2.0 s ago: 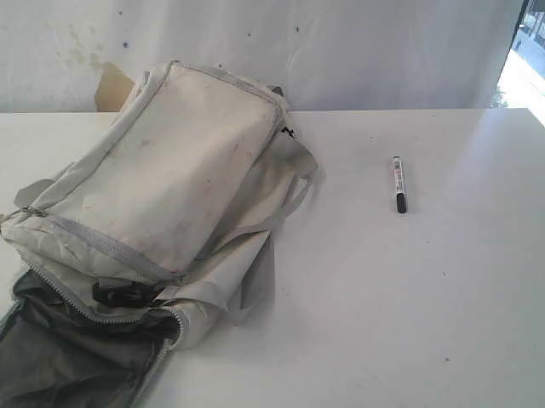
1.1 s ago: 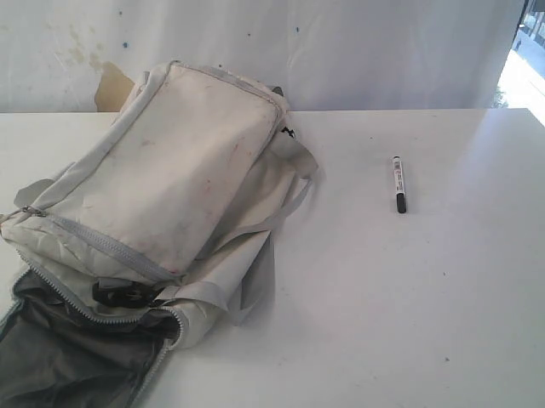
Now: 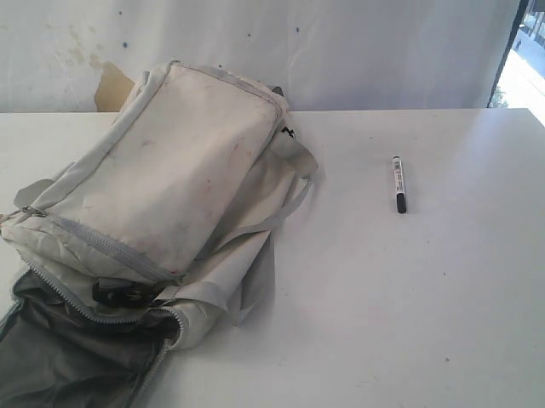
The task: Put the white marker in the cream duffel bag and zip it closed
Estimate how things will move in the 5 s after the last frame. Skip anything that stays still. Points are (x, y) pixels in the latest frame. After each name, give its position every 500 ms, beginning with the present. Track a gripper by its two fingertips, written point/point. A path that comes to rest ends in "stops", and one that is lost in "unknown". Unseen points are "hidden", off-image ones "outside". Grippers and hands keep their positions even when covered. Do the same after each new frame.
robot's left gripper: outside outside outside outside/(48, 171) outside/(12, 217) outside/(8, 217) outside/(3, 201) outside/(11, 209) outside (8, 198)/(13, 195) (57, 209)/(81, 206)
robot's right gripper: outside outside (396, 200)/(428, 202) (279, 208)/(310, 203) (257, 217)/(288, 211) (260, 219)/(291, 211) (261, 219)/(291, 211) (261, 219)/(291, 212) (261, 219)/(291, 212) (261, 216)/(292, 208) (261, 214)/(292, 207)

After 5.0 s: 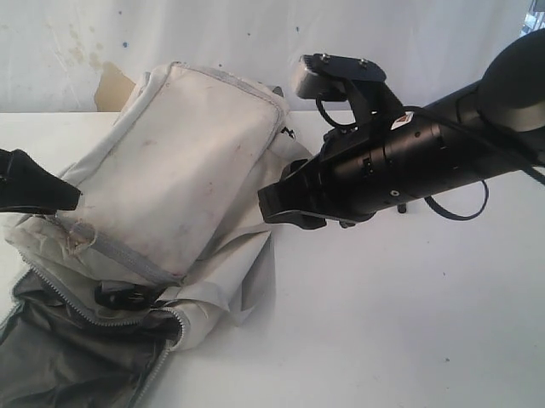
robot's left gripper: (57, 209)/(81, 206) (29, 188)/(74, 172) (16, 200)/(65, 182) (37, 202)/(56, 194) (46, 198)/(47, 198) (47, 198)/(47, 198) (47, 198)/(47, 198) (41, 198)/(41, 198) (28, 203)/(28, 203) (3, 196)/(7, 194) (17, 172)/(45, 163)
robot's right gripper: (261, 214)/(292, 207) (248, 227)/(278, 216) (188, 222)/(219, 208) (134, 225)/(166, 211) (74, 241)/(119, 216) (72, 240)/(109, 209) (79, 244)/(96, 229) (94, 248)/(110, 233) (176, 266)/(191, 251) (239, 213)/(254, 201) (209, 228)/(225, 216)

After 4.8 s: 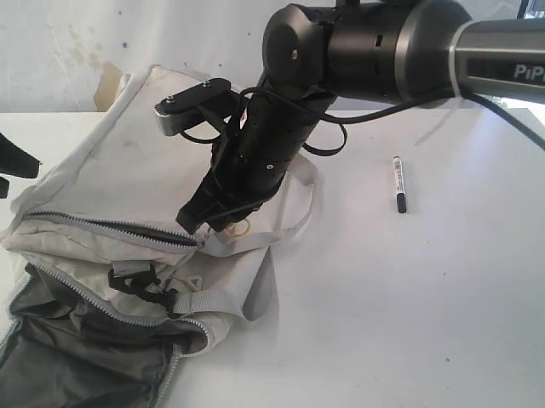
robot's left gripper: (4, 193)/(39, 173) (48, 149)/(70, 163) (110, 180)/(124, 216) (128, 208)/(141, 248) (125, 222)/(140, 261) (122, 218)/(138, 256) (121, 219)/(138, 257) (121, 219)/(138, 257) (119, 220)/(135, 259) (138, 222)/(150, 265) (165, 230)/(175, 284)
robot's right gripper: (212, 227)/(227, 214) (197, 217)/(213, 205) (202, 175)/(202, 175) (211, 218)/(214, 217) (186, 255)/(212, 254) (181, 285)/(215, 283) (171, 298)/(204, 298) (167, 306)/(201, 309) (189, 314)/(192, 314) (195, 278)/(198, 278) (201, 266)/(203, 266)

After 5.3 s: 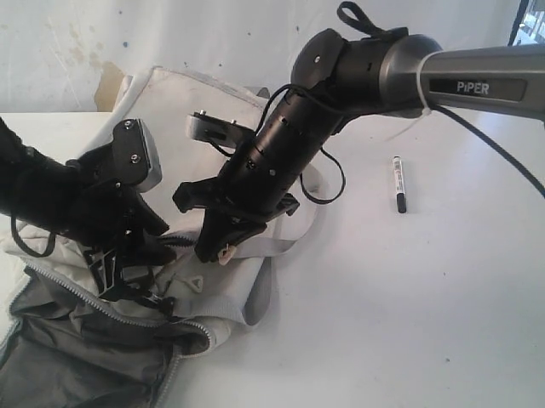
robot's left gripper: (164, 232)/(171, 262) (167, 249)/(168, 251) (136, 225)/(138, 227) (102, 247)/(104, 249) (94, 245)/(96, 247) (93, 239)/(96, 242) (88, 223)/(115, 250) (122, 247)/(131, 299) (150, 274)/(155, 329) (162, 291)/(163, 295) (153, 185)/(156, 187)
robot's right gripper: (198, 259)/(201, 259) (225, 263)/(228, 262) (248, 212)/(251, 211) (282, 145)/(285, 145) (308, 126)/(310, 126) (295, 146)/(321, 145) (295, 151)/(318, 151) (342, 174)/(348, 174) (361, 186)/(366, 186) (362, 183)/(368, 182) (362, 180)/(368, 179)

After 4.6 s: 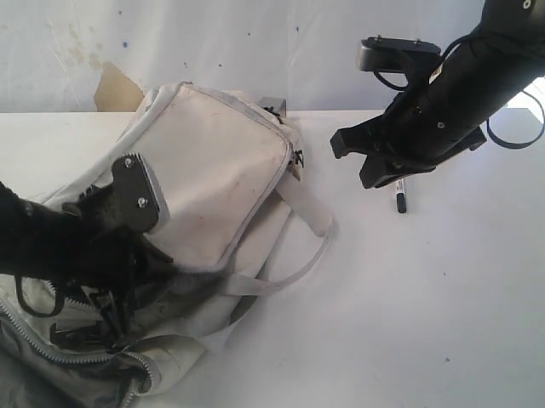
white marker with black cap: (399, 184) (399, 184) (399, 184) (399, 184) (400, 185) (402, 186) (404, 187) (392, 171) (347, 150) (211, 146) (180, 164)
cream duffel bag: (146, 243) (142, 239) (136, 231) (132, 219) stops
robot's left gripper: (170, 272)/(172, 276) (137, 172)/(140, 174) (26, 86)/(30, 85) (2, 71)/(6, 70) (2, 71)/(6, 70) (5, 73)/(10, 72) stops
robot's right gripper: (362, 183)/(368, 182) (362, 182)/(368, 182) (361, 181)/(366, 181) (358, 174)/(375, 176) (390, 164)/(414, 168) (385, 176)/(407, 176) (390, 187)/(411, 187) (400, 186)/(410, 186) (340, 147)/(351, 148) (204, 141)/(215, 146) (174, 159)/(183, 165)

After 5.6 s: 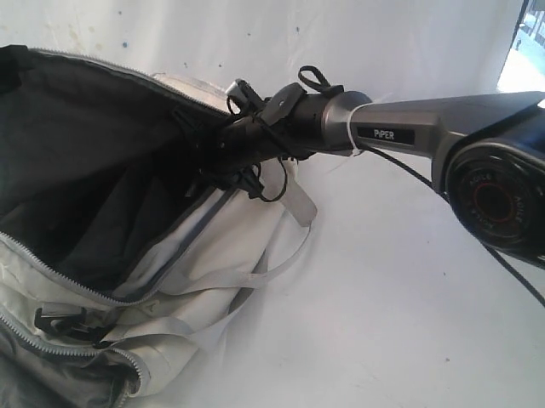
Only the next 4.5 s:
white marker with black cap: (195, 184) (201, 183) (207, 182) (212, 181) (212, 181) hidden hidden hidden hidden hidden
cream duffel bag: (132, 220) (132, 221) (132, 221) (133, 223) (136, 231) (141, 240) stops
robot's left gripper: (10, 75)/(14, 74) (10, 75)/(14, 74) (10, 77)/(14, 76) (11, 77)/(15, 76) (46, 106)/(50, 107) (87, 152)/(113, 176) (71, 173)/(129, 193) (20, 178)/(95, 153) outside/(16, 236) outside/(53, 265)
robot's right gripper: (174, 156)/(198, 178) (158, 160)/(191, 186) (156, 171)/(195, 185) (243, 181)/(249, 180) (311, 177)/(311, 177) (344, 163)/(345, 163) (313, 157)/(322, 156) (291, 147)/(306, 148) (275, 100)/(308, 107) (263, 133)/(289, 132)

